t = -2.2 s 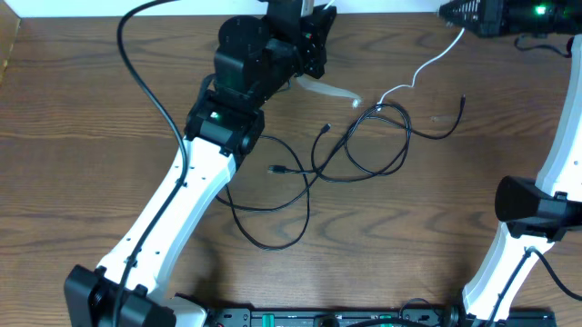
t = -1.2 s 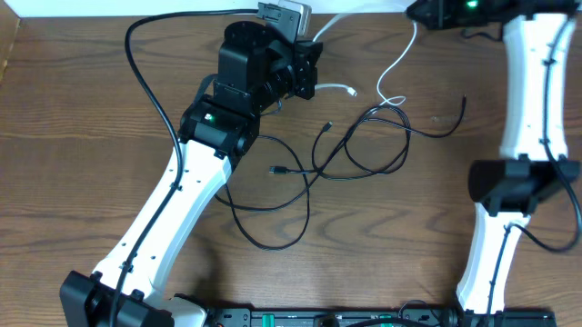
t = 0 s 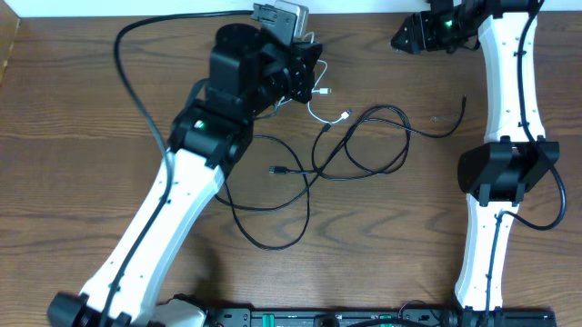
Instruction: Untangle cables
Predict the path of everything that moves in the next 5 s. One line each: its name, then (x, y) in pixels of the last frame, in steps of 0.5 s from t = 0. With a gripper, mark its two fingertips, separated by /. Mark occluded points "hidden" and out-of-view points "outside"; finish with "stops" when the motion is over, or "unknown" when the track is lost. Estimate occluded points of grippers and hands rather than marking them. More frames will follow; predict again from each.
white cable: (314, 89) (324, 99) (326, 102) (327, 100) (355, 97) (436, 101) (546, 115) (565, 123) (563, 125) (563, 127) (562, 121)
robot's left gripper: (317, 46)/(319, 47) (342, 67)/(344, 68) (343, 75)/(345, 76) (344, 75)/(345, 76) (330, 65)/(356, 83) (321, 60)/(356, 81) (320, 61)/(356, 82) (319, 65)/(355, 85) (319, 66)/(355, 86) (318, 68)/(355, 88) (321, 72)/(356, 89)
robot's right gripper: (393, 43)/(413, 41) (354, 60)/(370, 53) (333, 61)/(351, 66) (293, 87)/(304, 92) (331, 38)/(331, 38) outside outside outside (576, 90)/outside (558, 119)/outside (532, 142)/(559, 159)

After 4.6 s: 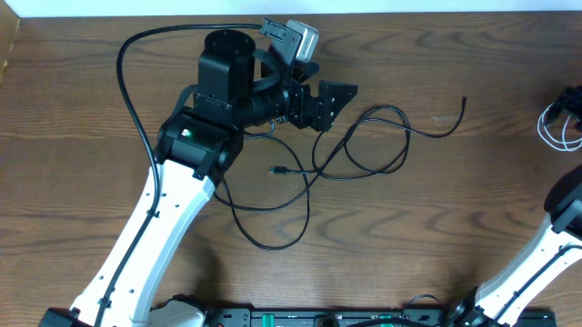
white cable: (563, 127) (561, 120) (562, 120) (565, 110) (570, 81) (571, 57) stops
robot's left gripper: (318, 68)/(355, 88) (321, 72)/(356, 89) (321, 72)/(356, 89) (321, 72)/(356, 89) (312, 67)/(350, 83) (307, 65)/(347, 79) (288, 85)/(329, 94) (261, 120)/(303, 127) (274, 141)/(311, 145) (297, 162)/(332, 169) (289, 176)/(323, 188)
robot's right gripper: (546, 123)/(580, 144) (539, 148)/(559, 163) (561, 142)/(579, 157) (558, 124)/(575, 139) (562, 71)/(575, 84) (518, 45)/(535, 59) (486, 56)/(508, 73) (422, 73)/(456, 87) (420, 74)/(453, 88) stops

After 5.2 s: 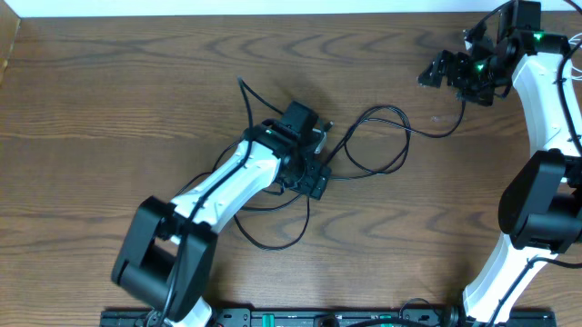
short black cable: (376, 143) (376, 143) (376, 143) (376, 141) (367, 133) (334, 127) (333, 125) (341, 119) (360, 104) (402, 102) (416, 95)
long black cable: (273, 178) (273, 178) (273, 178) (272, 176) (272, 167) (278, 160) (278, 160) (279, 158) (280, 153) (284, 141) (273, 136)
robot's left gripper: (290, 178)/(324, 190) (292, 183)/(322, 194) (294, 185)/(320, 193) (304, 190)/(305, 190) (291, 130)/(292, 130) (284, 88)/(285, 89) (283, 88)/(285, 89) (283, 89)/(285, 90) (274, 89)/(275, 90) (207, 85)/(209, 85) (134, 93)/(135, 92)
robot's right gripper: (420, 79)/(454, 93) (420, 79)/(454, 94) (420, 79)/(454, 94) (421, 81)/(456, 96) (379, 86)/(410, 92) (355, 88)/(381, 86) (308, 112)/(335, 106) (306, 118)/(320, 118) (362, 83)/(362, 83) (467, 46)/(467, 46) (492, 68)/(492, 68)

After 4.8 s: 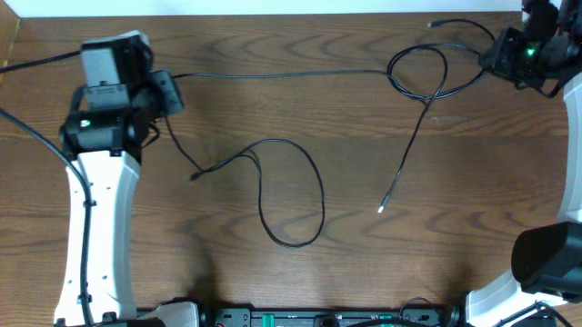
short black cable: (427, 100) (398, 87) (420, 121) (438, 135) (433, 135) (431, 134) (431, 134) (431, 134) (429, 134) (407, 116) (354, 95)
long black cable: (286, 134) (253, 138) (262, 164) (275, 178) (275, 178) (275, 178) (275, 178) (275, 178) (274, 178) (269, 170) (258, 163)
robot's left gripper: (160, 88)/(162, 88) (111, 99)/(112, 98) (64, 116)/(66, 115) (63, 121)/(64, 120) (210, 92)/(231, 92) (309, 100)/(337, 112) (336, 103)/(361, 120) (343, 111)/(366, 129) (352, 123)/(354, 124) (325, 110)/(326, 111) (291, 54)/(293, 55)
robot's right gripper: (483, 58)/(483, 58) (493, 73)/(493, 73) (501, 76)/(501, 76) (485, 81)/(485, 81) (437, 74)/(437, 74) (440, 77)/(440, 77) (440, 79)/(440, 79) (440, 79)/(440, 79) (440, 79)/(440, 79) (440, 79)/(440, 79) (442, 75)/(471, 83)

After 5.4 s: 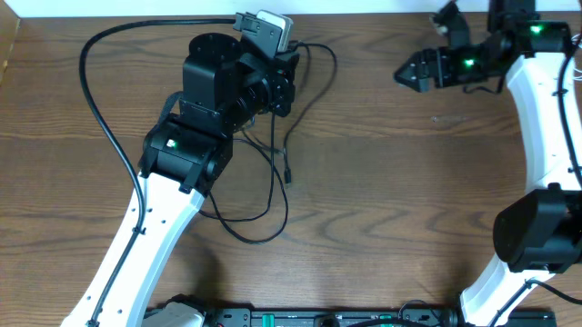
short black cable: (302, 104) (326, 111) (323, 113) (312, 103) (298, 94) (308, 107) (310, 113) (320, 103) (336, 106) (354, 122) (371, 115)
long black cable: (242, 173) (244, 170) (244, 169) (238, 168) (233, 167) (236, 168) (237, 170) (240, 168) (236, 163) (229, 159) (221, 166)
robot's left gripper: (294, 56)/(296, 56) (306, 62)/(308, 63) (308, 63)/(310, 64) (284, 49)/(285, 50) (267, 50)/(269, 50) (270, 55)/(272, 55) (274, 61)/(276, 61) (285, 71)/(286, 71) (264, 53)/(266, 54) (180, 32)/(182, 33) (175, 41)/(176, 41)
robot's right gripper: (393, 75)/(423, 70) (347, 75)/(370, 58) (330, 63)/(340, 56) (360, 54)/(360, 54) (335, 63)/(354, 52) (327, 68)/(342, 42) (321, 67)/(335, 38) (328, 49)/(328, 49) (370, 65)/(370, 65) (383, 78)/(383, 78) (400, 71)/(400, 71)

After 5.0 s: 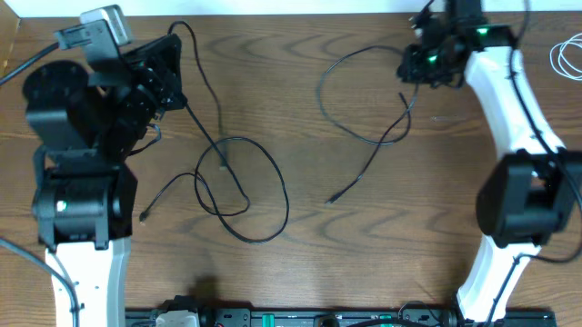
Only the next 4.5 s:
short black cable: (371, 115) (464, 135) (556, 154) (575, 154) (569, 158) (559, 165) stops
long black cable: (221, 166) (225, 166) (229, 166) (231, 167) (231, 167) (232, 168) (235, 179) (252, 178) (266, 178) (266, 178)
robot's left gripper: (175, 41)/(176, 41) (210, 51)/(211, 50) (213, 51)/(215, 51) (215, 52)/(217, 51) (217, 53)/(219, 53) (217, 53)/(219, 53) (250, 86)/(251, 86) (266, 108)/(306, 102) (183, 75)/(228, 64) (121, 115)/(162, 90)
robot's right gripper: (400, 71)/(400, 71) outside outside outside outside outside (551, 25)/outside (499, 31)/(540, 45) (417, 43)/(457, 44) (291, 100)/(324, 84)

